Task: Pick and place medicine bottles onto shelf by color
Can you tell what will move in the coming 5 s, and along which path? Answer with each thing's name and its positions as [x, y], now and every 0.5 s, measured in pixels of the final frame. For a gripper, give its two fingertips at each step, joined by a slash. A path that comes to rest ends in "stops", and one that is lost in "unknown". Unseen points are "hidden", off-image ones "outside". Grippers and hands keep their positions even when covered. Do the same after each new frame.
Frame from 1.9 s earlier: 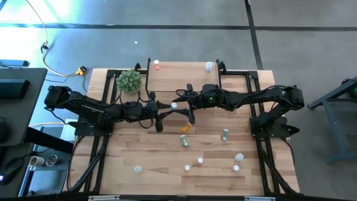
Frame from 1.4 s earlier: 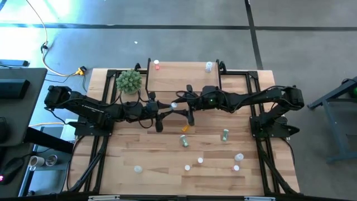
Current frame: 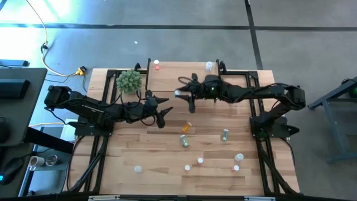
green medicine bottle: [177, 94] [189, 66] [191, 67] [193, 67] stops
robot's right gripper: [176, 94]/[176, 90] [187, 65]/[189, 61] [192, 63]/[194, 59] [191, 66]/[193, 63] [192, 68]/[194, 65] [192, 68]/[194, 65] [192, 69]/[195, 64] [192, 68]/[195, 63] [192, 75]/[195, 69] [197, 97]/[199, 91] [206, 115]/[208, 109]

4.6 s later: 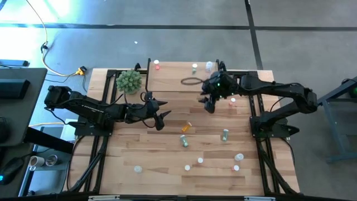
robot's left gripper: [168, 103]/[171, 111] [168, 104]/[171, 112] [167, 104]/[171, 112] [168, 113]/[170, 121] [168, 121]/[168, 129] stops
robot's right gripper: [199, 102]/[201, 96] [208, 117]/[210, 111] [219, 121]/[223, 116] [214, 127]/[217, 122] [212, 144]/[213, 137] [209, 155]/[210, 149] [205, 161]/[206, 154] [203, 164]/[203, 157] [201, 164]/[201, 157] [200, 164]/[200, 157] [199, 165]/[199, 159]

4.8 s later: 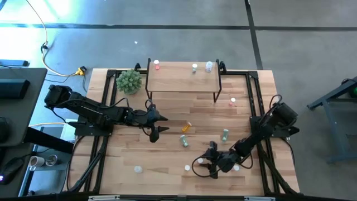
orange medicine bottle: [200, 161] [199, 157] [197, 154] [194, 146] [186, 134] [183, 126] stops
robot's left gripper: [168, 120]/[169, 128] [168, 120]/[169, 128] [168, 120]/[169, 128] [169, 115]/[170, 124] [168, 112]/[168, 121] [168, 114]/[168, 122] [174, 117]/[174, 125] [180, 119]/[179, 127] [182, 119]/[181, 127] [183, 120]/[182, 128] [183, 123]/[182, 130]
robot's right gripper: [199, 165]/[199, 158] [199, 164]/[199, 159] [198, 163]/[198, 160] [191, 150]/[192, 148] [185, 138]/[185, 135] [182, 129]/[183, 126] stops

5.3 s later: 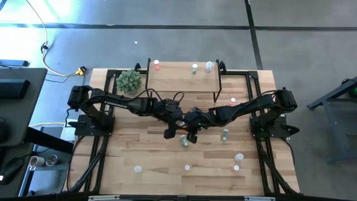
orange medicine bottle: [182, 124] [182, 124] [182, 124] [181, 123] [180, 120] [178, 107] [173, 85] [171, 69] [172, 63] hidden hidden
robot's left gripper: [185, 123]/[184, 129] [184, 124]/[183, 128] [184, 124]/[183, 128] [183, 122]/[182, 126] [183, 120]/[182, 124] [181, 107]/[182, 111] [175, 74]/[176, 79] [170, 60]/[172, 64] [173, 63]/[175, 66] stops
robot's right gripper: [183, 128]/[183, 126] [183, 128]/[183, 126] [183, 129]/[183, 126] [183, 128]/[185, 122] [188, 122]/[190, 115] [190, 118]/[192, 111] [195, 108]/[198, 101] [197, 108]/[200, 102] stops

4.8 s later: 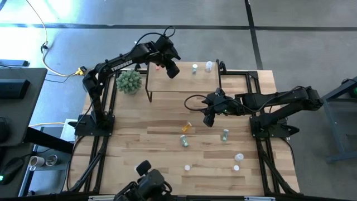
robot's left gripper: [173, 64]/[175, 67] [174, 65]/[176, 68] [174, 66]/[177, 69] [174, 66]/[177, 70] [175, 64]/[178, 70] [174, 57]/[178, 63] [176, 72]/[178, 78] [174, 88]/[175, 95] [168, 109]/[169, 115] [164, 123]/[165, 129] [160, 127]/[161, 134]
robot's right gripper: [198, 109]/[202, 102] [198, 109]/[202, 102] [198, 109]/[202, 102] [199, 109]/[202, 102] [199, 109]/[202, 102] [199, 109]/[202, 102] [201, 112]/[205, 105] [202, 116]/[205, 109] [202, 120]/[205, 114] [202, 124]/[205, 118] [193, 133]/[195, 126]

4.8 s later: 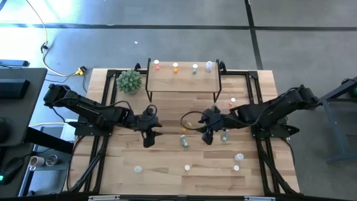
robot's left gripper: [162, 127]/[162, 134] [160, 125]/[161, 132] [159, 125]/[160, 131] [158, 125]/[159, 132] [158, 125]/[159, 132] [158, 125]/[159, 132] [158, 125]/[159, 132] [155, 129]/[156, 137] [154, 129]/[154, 137] [152, 129]/[152, 136] [148, 120]/[149, 128]
robot's right gripper: [196, 130]/[198, 123] [190, 136]/[191, 128] [192, 135]/[194, 128] [186, 133]/[190, 126] [184, 143]/[188, 136] [182, 143]/[186, 138] [184, 144]/[188, 138] [187, 143]/[190, 139] [186, 142]/[188, 140] [181, 138]/[182, 136] [170, 130]/[171, 127]

